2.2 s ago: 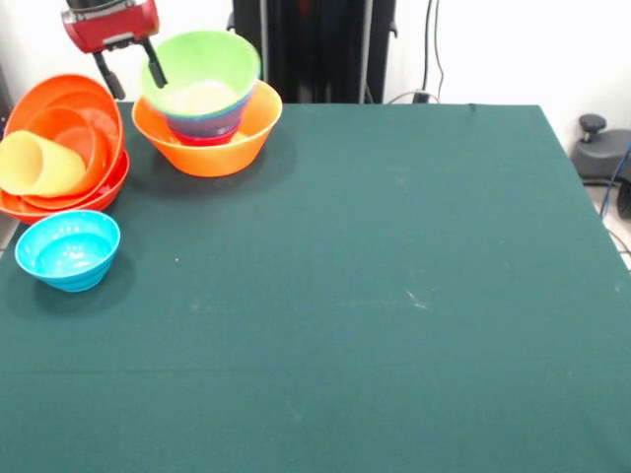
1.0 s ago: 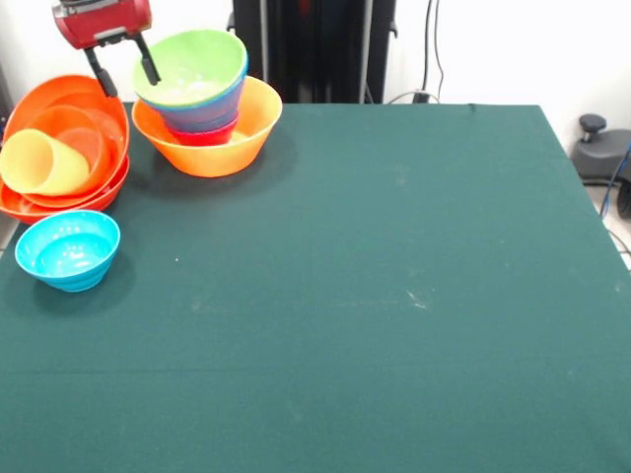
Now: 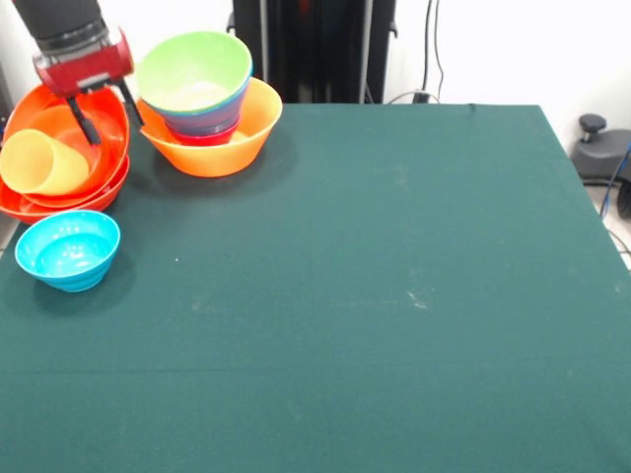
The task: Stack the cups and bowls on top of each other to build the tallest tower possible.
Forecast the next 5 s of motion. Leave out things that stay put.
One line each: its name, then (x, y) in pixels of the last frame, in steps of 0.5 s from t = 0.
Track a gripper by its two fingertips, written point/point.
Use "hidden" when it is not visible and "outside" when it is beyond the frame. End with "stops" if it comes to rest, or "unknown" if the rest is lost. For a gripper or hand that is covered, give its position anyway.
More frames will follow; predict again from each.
gripper: (150, 144)/(119, 157) (173, 160)/(144, 173) (155, 167)/(155, 167) (135, 119)/(102, 131) (72, 61)/(38, 68) (83, 77)/(51, 84) (115, 97)/(86, 105) (141, 110)/(114, 119) (137, 96)/(109, 105) (113, 59)/(82, 67) (102, 39)/(70, 47)

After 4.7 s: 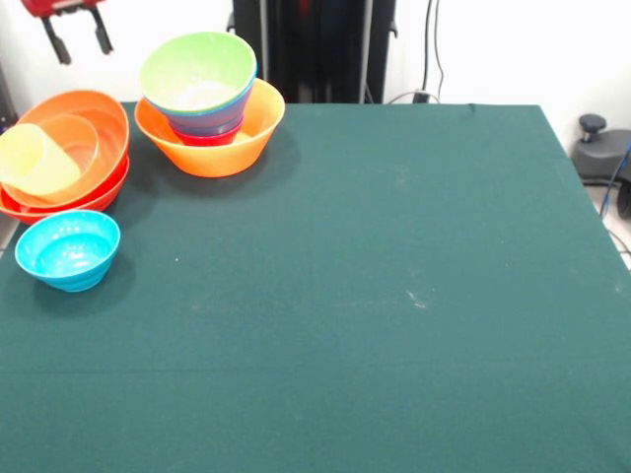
gripper: (110, 56)/(80, 64) (102, 39)/(70, 47) (120, 47)/(88, 57) (131, 57)/(100, 68) (124, 70)/(91, 82) (114, 88)/(79, 100) (136, 130)/(102, 142) (156, 157)/(123, 170) (153, 167)/(145, 170) (144, 164)/(142, 165) (81, 120)/(81, 120)

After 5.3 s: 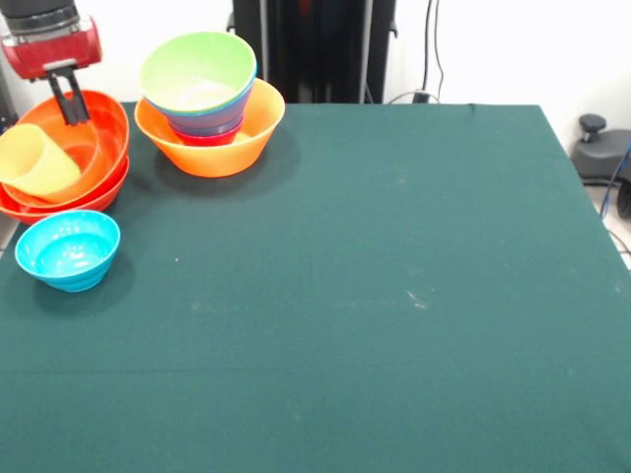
yellow cup: (35, 160) (62, 142) (119, 148) (119, 149) (112, 148) (97, 150) (61, 150) (23, 95) (8, 48) (33, 17) (91, 7)
small orange bowl: (58, 158) (70, 150) (95, 151) (96, 151) (93, 153) (82, 159) (73, 156) (50, 102) (38, 60) (65, 29) (119, 20)
wide red-orange bowl: (65, 149) (63, 156) (83, 148) (85, 148) (81, 150) (70, 160) (65, 165) stops
wide red-orange bowl: (61, 179) (61, 177) (78, 163) (80, 162) (77, 164) (69, 169) (64, 173) stops
gripper: (86, 123)/(86, 123) (127, 140)/(127, 140) (152, 145)/(129, 154) (156, 146)/(128, 156) (154, 145)/(126, 155) (136, 152)/(135, 153) (124, 142)/(124, 142) (93, 76)/(93, 76) (76, 34)/(76, 34) outside outside

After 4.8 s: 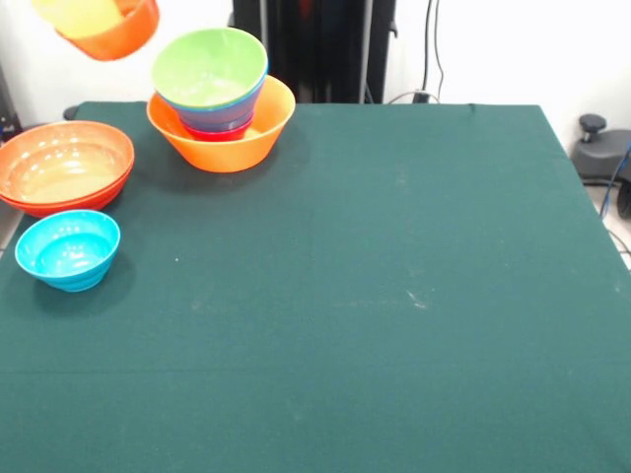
yellow cup: (77, 5) (122, 10) (142, 19) (145, 194) (154, 273) stops
small orange bowl: (107, 18) (150, 25) (169, 30) (243, 136) (280, 202) (274, 211) stops
gripper: outside outside outside outside/(204, 3) (236, 1)/(202, 5) (232, 25)/(196, 30) (223, 51)/(179, 57) (250, 70)/(197, 78) (143, 26)/(89, 29) outside outside

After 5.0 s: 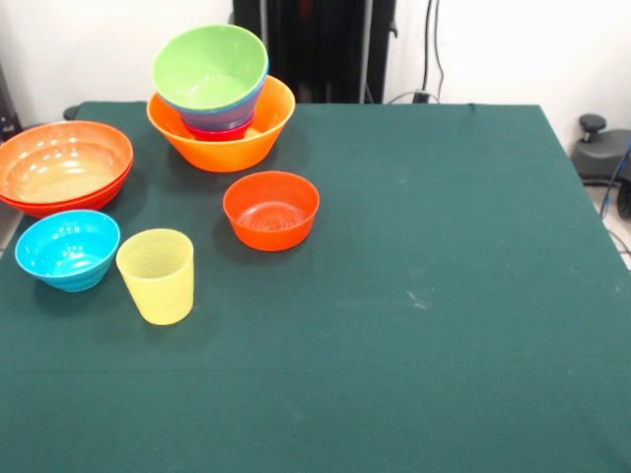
gripper: outside (216, 15)/(174, 17) (227, 67)/(193, 75) (249, 91)/(220, 102) (243, 90)/(214, 99) (201, 44)/(168, 51) (200, 32)/(166, 41) (217, 27)/(183, 39) (183, 1)/(147, 9) outside (163, 90)/(125, 97)

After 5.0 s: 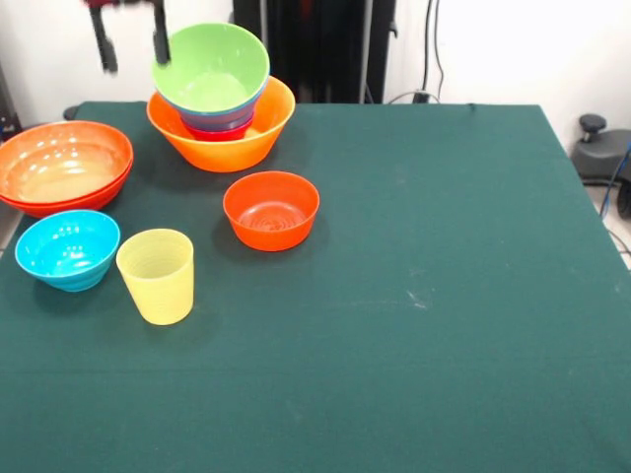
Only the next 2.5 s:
gripper: (163, 95)/(125, 101) (163, 150)/(127, 158) (163, 177)/(128, 185) (161, 197)/(126, 206) (155, 197)/(120, 205) (134, 185)/(99, 193)

